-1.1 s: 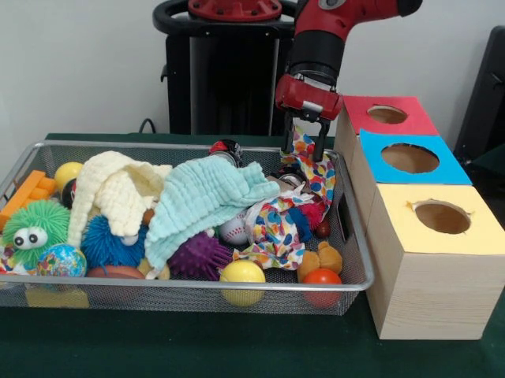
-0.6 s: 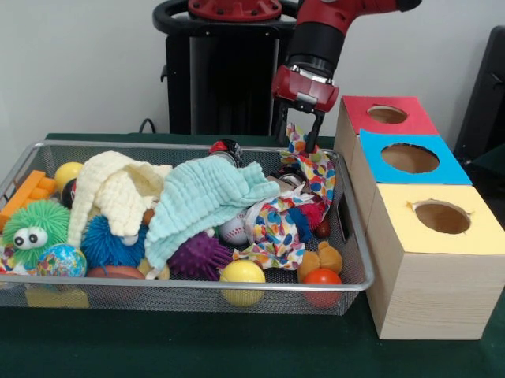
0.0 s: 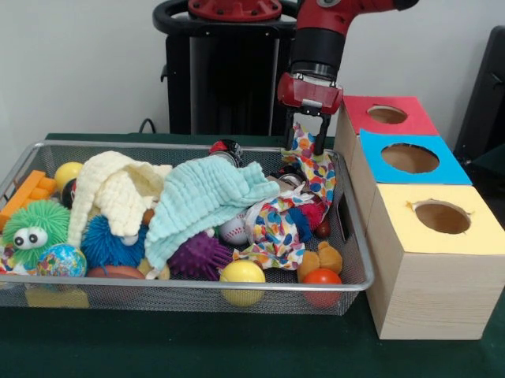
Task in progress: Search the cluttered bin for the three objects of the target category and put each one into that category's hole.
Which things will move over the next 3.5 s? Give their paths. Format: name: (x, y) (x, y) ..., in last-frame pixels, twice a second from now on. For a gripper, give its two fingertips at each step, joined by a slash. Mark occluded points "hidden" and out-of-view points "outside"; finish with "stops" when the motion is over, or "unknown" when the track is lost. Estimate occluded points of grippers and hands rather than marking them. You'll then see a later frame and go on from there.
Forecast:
gripper: (312, 151)/(290, 147) (320, 149)/(298, 145) (312, 145)/(308, 144) (308, 144)/(308, 144) (314, 146)/(302, 143) (322, 150)/(300, 145) (314, 151)/(291, 146) (277, 154)/(256, 146)

